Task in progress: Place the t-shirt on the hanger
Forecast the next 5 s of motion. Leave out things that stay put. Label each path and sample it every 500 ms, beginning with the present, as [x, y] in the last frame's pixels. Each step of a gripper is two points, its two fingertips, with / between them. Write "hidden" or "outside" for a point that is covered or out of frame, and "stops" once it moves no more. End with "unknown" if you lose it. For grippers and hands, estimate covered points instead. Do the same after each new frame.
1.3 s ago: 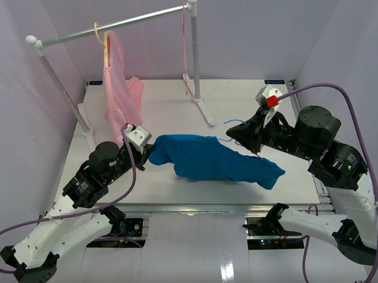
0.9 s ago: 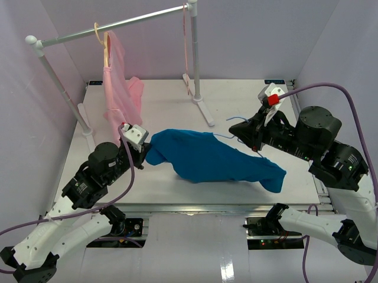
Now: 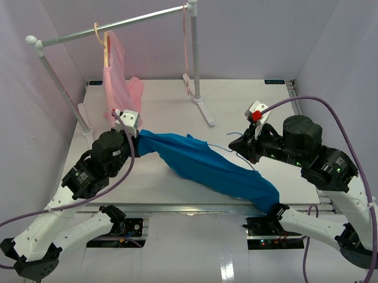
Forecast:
blue t-shirt: [213, 169] [212, 170] [209, 172] [204, 173] [202, 175] [203, 175] [200, 175] [202, 174] [200, 169] [180, 154] [171, 145]
light blue wire hanger: [226, 159] [223, 159] [214, 157] [206, 156] [205, 157] [204, 160] [203, 159] [201, 152] [194, 139] [174, 128] [165, 121]
robot's left gripper: [139, 135]/[139, 135] [139, 136]/[141, 137] [159, 130]/[168, 142] [184, 141]/[188, 153] [184, 144]/[187, 152] [188, 146]/[190, 159] [195, 160]/[195, 160] [192, 131]/[199, 145] [181, 123]/[191, 141] [165, 137]/[178, 146] [161, 140]/[174, 146]
robot's right gripper: [229, 144]/[229, 144] [229, 150]/[229, 150] [212, 141]/[212, 141] [202, 143]/[202, 143] [202, 146]/[202, 146] [201, 147]/[201, 147] [199, 145]/[199, 145] [198, 141]/[198, 141] [190, 123]/[190, 123] [169, 105]/[169, 105] [166, 98]/[166, 98]

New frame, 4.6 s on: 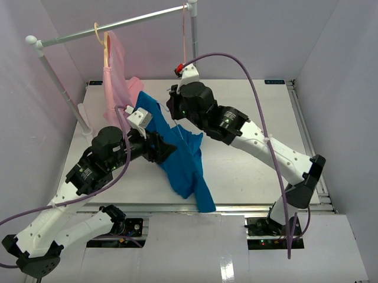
blue t-shirt: [177, 152] [171, 144] [172, 145] [173, 146] [174, 147] [175, 148] [178, 150] [177, 144] [173, 126] [166, 105] [157, 98]
light blue wire hanger: [171, 127] [164, 121] [166, 121] [168, 122] [169, 122] [170, 122] [174, 125] [168, 120] [158, 87] [142, 62] [134, 50]
robot's left gripper: [164, 137]/[177, 146] [161, 140]/[174, 146] [164, 144]/[174, 147] [171, 148]/[171, 148] [166, 147]/[174, 150] [171, 150]/[171, 150] [170, 149]/[170, 149] [162, 146]/[162, 146] [155, 107]/[155, 107] [148, 81]/[148, 81] [133, 75]/[133, 75]
robot's right gripper: [168, 103]/[168, 103] [166, 98]/[166, 98] [168, 98]/[168, 98] [174, 104]/[174, 104] [173, 103]/[173, 103] [174, 103]/[174, 103] [167, 98]/[188, 98] [209, 98]/[229, 96] [235, 134]/[251, 129] [247, 144]/[262, 138] [248, 147]/[263, 141]

